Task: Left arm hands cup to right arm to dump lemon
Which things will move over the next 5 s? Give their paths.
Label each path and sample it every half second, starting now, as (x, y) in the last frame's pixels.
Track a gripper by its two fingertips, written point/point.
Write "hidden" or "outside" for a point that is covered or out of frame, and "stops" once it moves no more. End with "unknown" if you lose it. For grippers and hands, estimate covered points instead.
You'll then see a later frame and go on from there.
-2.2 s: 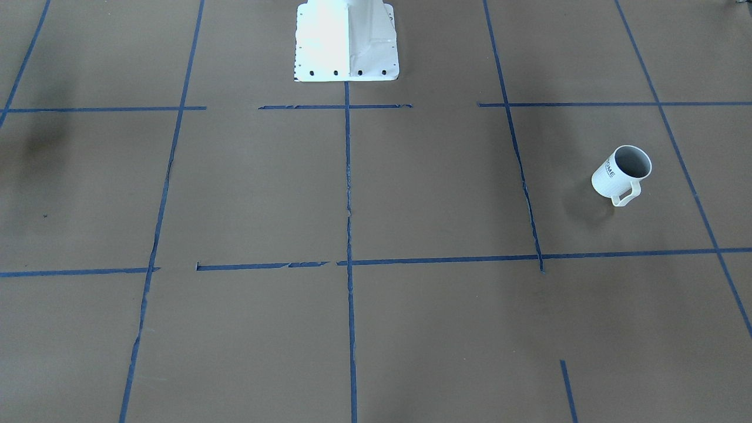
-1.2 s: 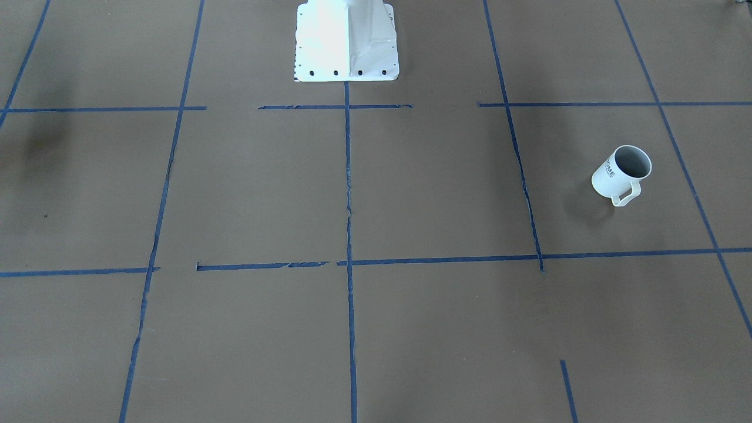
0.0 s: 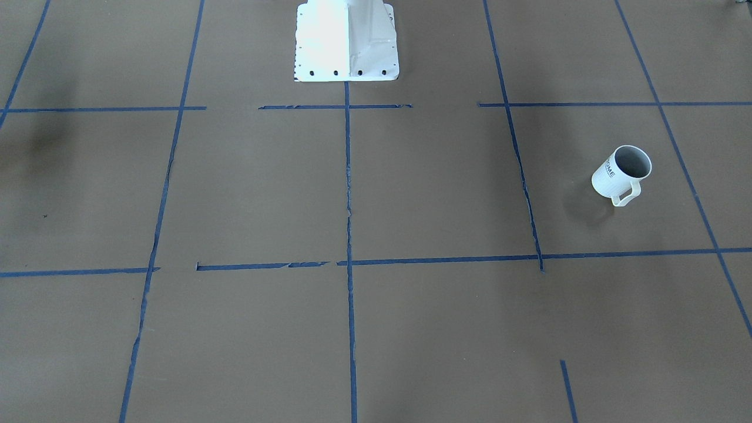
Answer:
white mug: (620, 174) (620, 174) (620, 174) (620, 174) (620, 174) (604, 174) (547, 172) (487, 175) (423, 184) (364, 190) (338, 183)
yellow-green lemon: hidden hidden hidden hidden hidden hidden hidden hidden hidden (363, 193) (336, 185)
robot's left gripper: outside outside/(734, 139) (713, 157)/(673, 154) (677, 158)/(641, 159) (654, 163)/(619, 164) (633, 166)/(628, 166) (603, 169)/(601, 169) (490, 156)/(488, 157) (415, 169)/(413, 170) (381, 175)/(379, 176) (354, 166)/(352, 167)
robot's right gripper: outside outside outside outside outside outside outside (97, 152)/(31, 171) (203, 149)/(140, 160) (280, 120)/(227, 135) (316, 107)/(269, 125)

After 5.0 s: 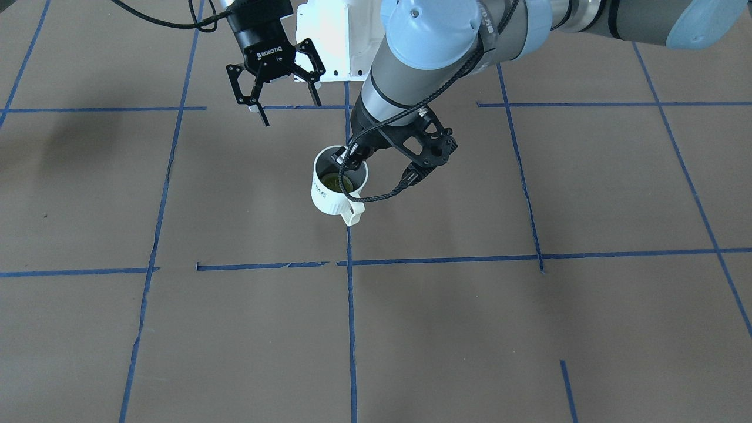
white mug: (338, 183) (329, 171) (319, 159) (309, 146) (305, 140) (301, 133) (297, 128) (293, 128) (234, 130) (175, 132) (117, 134)
yellow-green lemon: (336, 186) (327, 173) (318, 161) (308, 149) (305, 142) (301, 136) (298, 130) (298, 130) hidden hidden hidden
robot's left gripper: (355, 167)/(353, 168) (341, 146)/(339, 148) (331, 136)/(330, 137) (325, 130)/(323, 131) (321, 123)/(319, 124) (316, 115)/(314, 116) (314, 111)/(312, 112) (320, 100)/(305, 109) (343, 79)/(301, 100) (354, 81)/(312, 102) (363, 83)/(323, 105)
robot's right gripper: (315, 107)/(268, 125) (324, 117)/(278, 136) (323, 119)/(278, 137) (323, 121)/(277, 137) (322, 123)/(276, 138) (321, 125)/(275, 140) (320, 127)/(277, 140) (317, 128)/(277, 141) (291, 133)/(249, 145) (209, 126)/(167, 141) (143, 134)/(99, 151)

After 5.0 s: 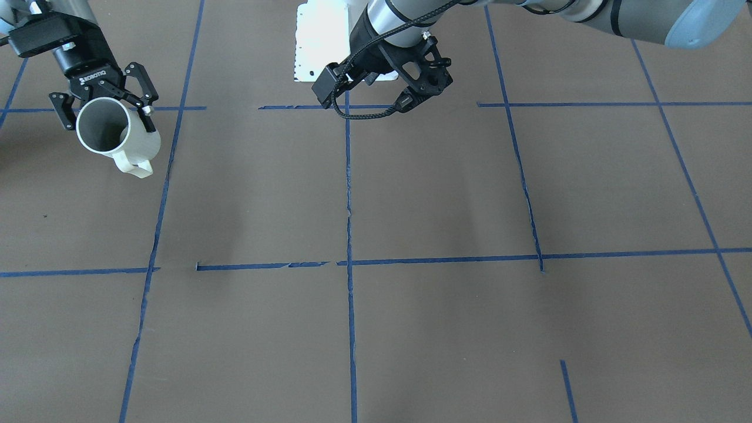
white mug: (119, 134) (58, 139) (1, 143) hidden hidden hidden hidden hidden hidden hidden hidden
robot's left gripper: (363, 83)/(323, 105) (367, 86)/(327, 108) (369, 90)/(329, 112) (370, 91)/(331, 113) (373, 90)/(334, 113) (377, 94)/(339, 117) (380, 96)/(342, 118) (386, 100)/(348, 123) (388, 101)/(350, 124) (393, 103)/(355, 127) (397, 106)/(360, 129)
robot's right gripper: (146, 134)/(101, 151) (82, 133)/(40, 152) outside outside outside outside outside outside outside outside outside

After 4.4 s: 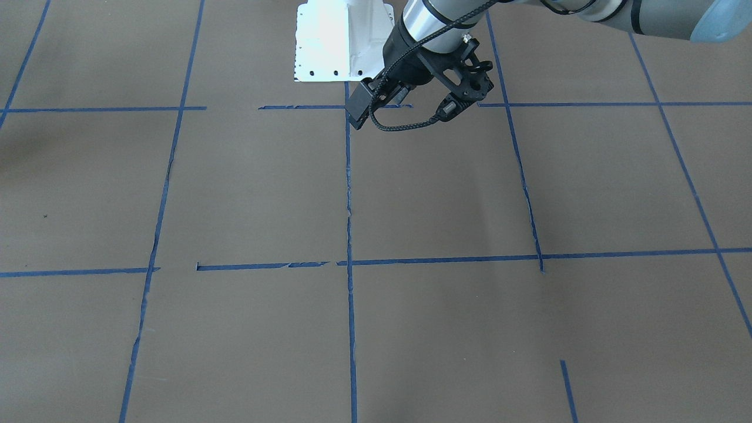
white mug: hidden hidden hidden hidden hidden hidden (108, 250) (255, 211) (281, 191) (307, 170) (333, 150)
robot's left gripper: (392, 103)/(354, 126) (397, 106)/(360, 129) (399, 104)/(362, 127) (403, 101)/(366, 123) (406, 100)/(370, 122) (408, 105)/(371, 127) (400, 104)/(359, 120) (390, 108)/(346, 123) (383, 101)/(343, 118) (377, 114)/(336, 130) (370, 119)/(333, 130)
robot's right gripper: outside outside outside outside outside outside (144, 249)/(104, 270) (287, 208)/(242, 223) (333, 170)/(291, 182) (346, 154)/(305, 164) (352, 149)/(311, 159)

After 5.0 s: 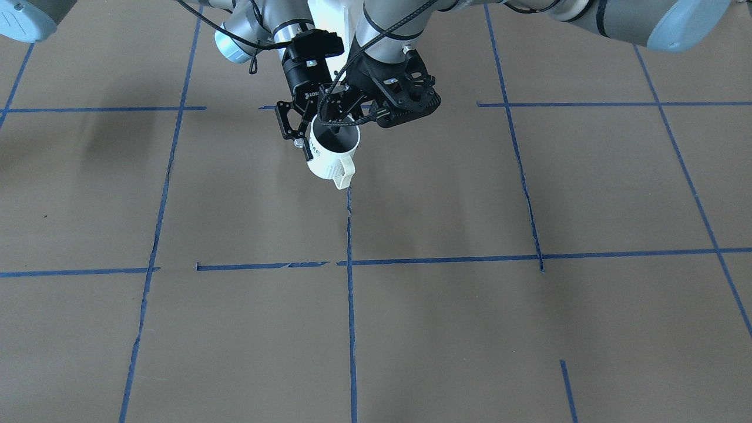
white mug: (333, 150) (334, 146) (337, 141) (345, 134) (352, 128) (411, 122) (475, 120) (526, 131) (578, 143) (621, 154) (619, 162)
robot's left gripper: (371, 119)/(333, 130) (367, 122)/(336, 131) (361, 125)/(343, 130) (355, 125)/(353, 125) (370, 117)/(367, 117) (424, 101)/(422, 102) (504, 110)/(502, 110) (591, 128)/(589, 128) (639, 149)/(637, 149) (645, 145)/(643, 145) (646, 159)/(644, 159)
robot's right gripper: (352, 149)/(311, 159) (354, 143)/(314, 153) (354, 140)/(314, 151) (356, 136)/(312, 147) (349, 139)/(307, 150) (349, 139)/(306, 151) (326, 158)/(281, 175) (230, 200)/(177, 228) (101, 207)/(41, 235) (25, 194)/outside (13, 188)/outside

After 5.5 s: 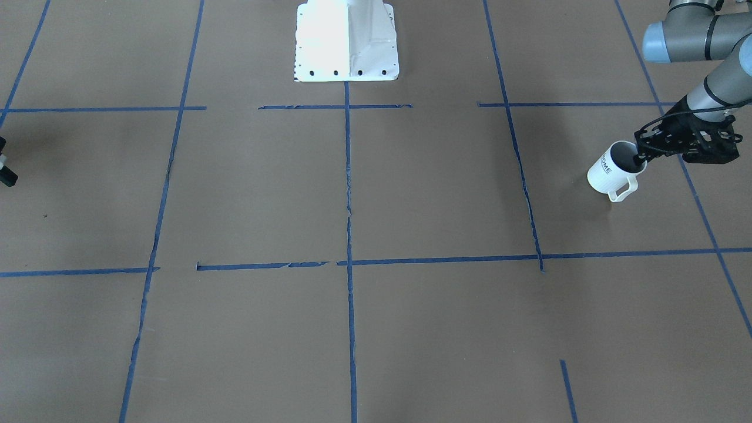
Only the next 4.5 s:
robot's left gripper: (638, 163)/(635, 163) (659, 158)/(628, 153) (723, 144)/(684, 138) outside outside outside outside outside outside outside
robot's right gripper: (13, 182)/outside (2, 172)/outside outside outside outside outside outside outside outside outside

